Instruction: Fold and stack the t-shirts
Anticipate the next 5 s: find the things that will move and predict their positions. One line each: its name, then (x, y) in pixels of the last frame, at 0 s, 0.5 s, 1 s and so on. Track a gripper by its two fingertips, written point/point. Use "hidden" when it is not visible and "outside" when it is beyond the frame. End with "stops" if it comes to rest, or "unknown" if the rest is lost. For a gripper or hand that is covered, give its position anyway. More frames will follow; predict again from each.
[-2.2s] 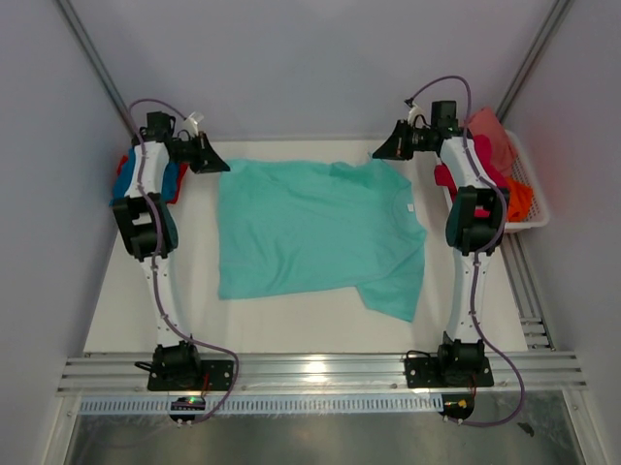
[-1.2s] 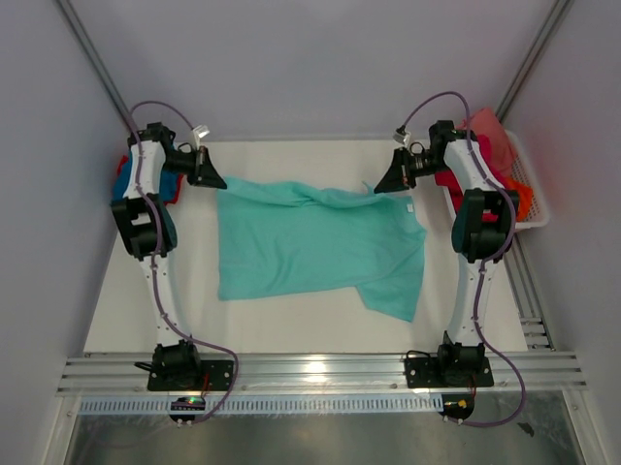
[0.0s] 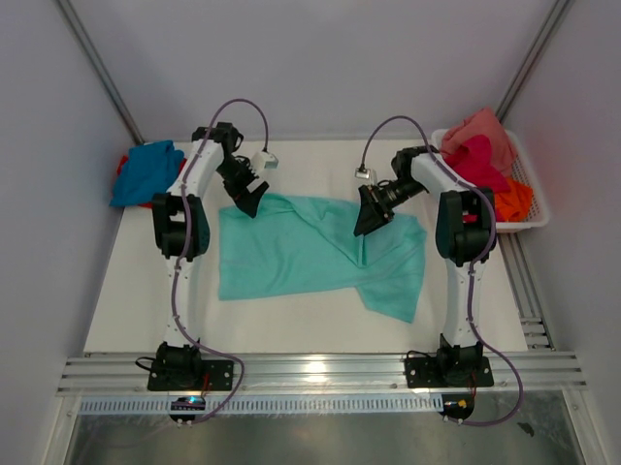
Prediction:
robot's left gripper: (244, 200)/(255, 216) (240, 193)/(256, 208) (241, 183)/(260, 195) (251, 192)/(263, 202) (252, 196)/(260, 203) (257, 201)/(257, 201) stops
robot's right gripper: (355, 235)/(362, 234) (357, 224)/(372, 221) (354, 223)/(370, 218) (349, 224)/(365, 218) (348, 225)/(363, 219) (347, 227)/(363, 221) (356, 226)/(356, 226) (354, 239)/(367, 235) (358, 229)/(373, 221) (359, 233)/(374, 225) (363, 235)/(378, 228)

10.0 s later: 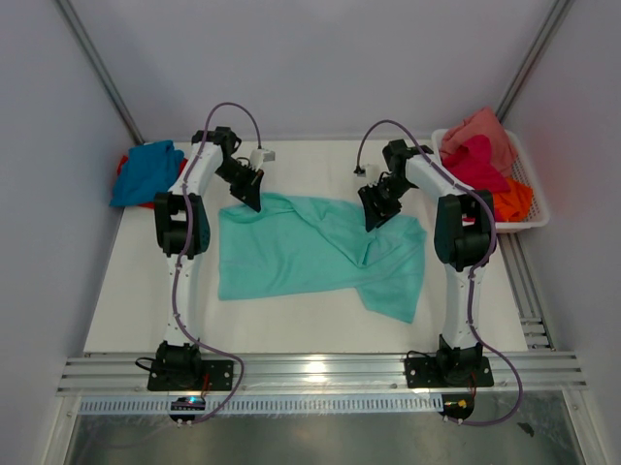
teal t-shirt: (323, 249) (323, 249) (323, 249) (323, 248) (322, 243) (321, 233) (321, 222) (322, 218) (324, 216) (327, 219) (326, 227)
robot's left gripper: (261, 211)/(261, 211) (261, 211)/(261, 211) (261, 211)/(261, 211) (260, 208)/(260, 208) (246, 180)/(246, 180) (229, 153)/(229, 153) (227, 148)/(227, 148) (229, 148)/(229, 148) (232, 150)/(232, 150) (239, 158)/(239, 158) (234, 156)/(234, 156)
robot's right gripper: (367, 230)/(375, 227) (367, 231)/(375, 227) (372, 231)/(372, 231) (371, 216)/(371, 216) (375, 182)/(375, 182) (397, 154)/(397, 154) (405, 133)/(405, 133) (404, 127)/(404, 127) (407, 114)/(407, 114) (412, 135)/(412, 135) (407, 177)/(407, 177)

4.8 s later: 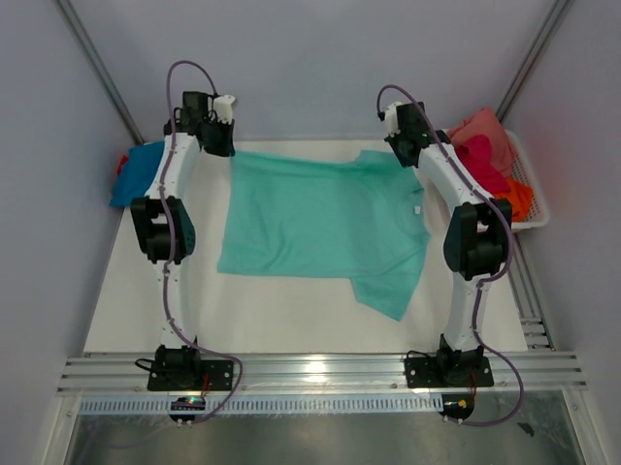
teal t-shirt: (327, 223) (326, 230) (325, 236) stops
robot's left gripper: (235, 153)/(235, 153) (235, 173)/(235, 173) (226, 198)/(226, 198) (222, 201)/(229, 209) (218, 184)/(236, 204) (232, 173)/(255, 186) (239, 173)/(263, 182) (237, 176)/(262, 185) (225, 152)/(254, 160) (215, 158)/(244, 160) (196, 160)/(228, 163)
robot's right gripper: (410, 157)/(410, 157) (405, 198)/(405, 198) (402, 221)/(403, 221) (403, 231)/(409, 225) (386, 212)/(406, 194) (367, 217)/(388, 201) (367, 227)/(388, 213) (367, 225)/(389, 211) (399, 189)/(428, 170) (445, 199)/(481, 189) (451, 213)/(489, 214)

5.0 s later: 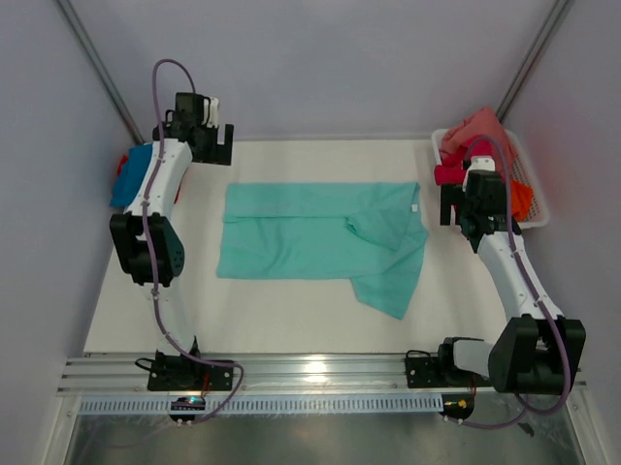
robot's left gripper: (196, 160)/(228, 163) (210, 207)/(237, 214) (210, 218)/(239, 227) (225, 226)/(248, 240) (209, 246)/(226, 271) (204, 259)/(217, 285) (208, 257)/(221, 282) (214, 256)/(227, 279) stops
robot's right gripper: (451, 213)/(489, 214) (423, 231)/(456, 226) (421, 225)/(454, 220) (411, 245)/(439, 231) (406, 285)/(422, 258) (402, 295)/(414, 266) (401, 304)/(411, 273) (405, 325)/(410, 293) (405, 327)/(409, 295) (393, 323)/(394, 291) (392, 324)/(394, 291)

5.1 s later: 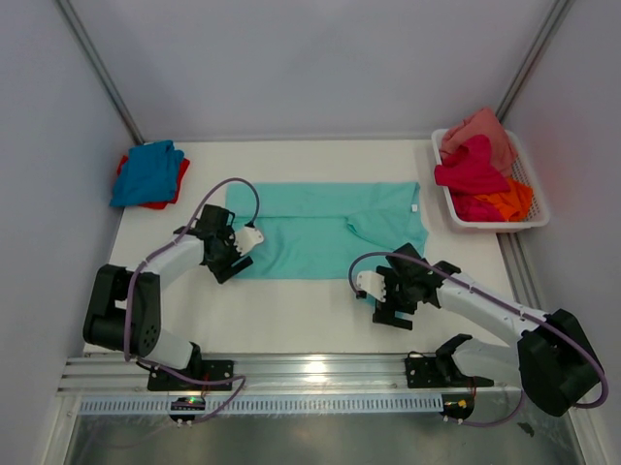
teal t-shirt: (325, 237) (326, 235) (327, 230) (328, 224) (329, 218) (329, 210) (327, 204) (326, 199) (327, 197) stops
robot's left gripper: (218, 258)/(230, 277) (225, 270)/(225, 270) (230, 259)/(230, 259) (235, 243)/(235, 243) (231, 215)/(231, 215) (231, 198)/(231, 198) (230, 170)/(230, 170) (232, 164)/(232, 164) (236, 162)/(236, 162) (236, 163)/(236, 163) (227, 156)/(244, 166)
robot's right gripper: (392, 324)/(394, 291) (395, 310)/(395, 309) (394, 299)/(394, 299) (379, 259)/(379, 259) (385, 228)/(385, 228) (391, 200)/(391, 200) (395, 187)/(395, 187) (398, 167)/(398, 167) (394, 173)/(394, 173) stops

